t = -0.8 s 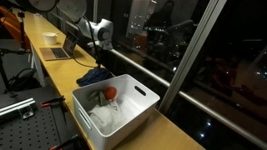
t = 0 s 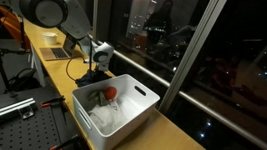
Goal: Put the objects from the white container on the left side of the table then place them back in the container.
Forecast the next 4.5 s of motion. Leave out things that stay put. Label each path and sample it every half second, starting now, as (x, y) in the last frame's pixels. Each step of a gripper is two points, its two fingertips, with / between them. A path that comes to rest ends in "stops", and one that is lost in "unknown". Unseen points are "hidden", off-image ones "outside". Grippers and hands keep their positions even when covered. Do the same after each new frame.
dark blue cloth: (94, 78) (98, 75) (103, 71) (108, 67) (116, 66) (117, 77) (116, 91) (117, 102) (117, 108) (117, 108)
gripper: (92, 84)/(97, 81) (95, 81)/(97, 80) (103, 73)/(105, 72) (111, 61)/(113, 60) (118, 50)/(121, 49) (121, 60)/(124, 60) (116, 73)/(125, 70) (105, 78)/(119, 72) stops

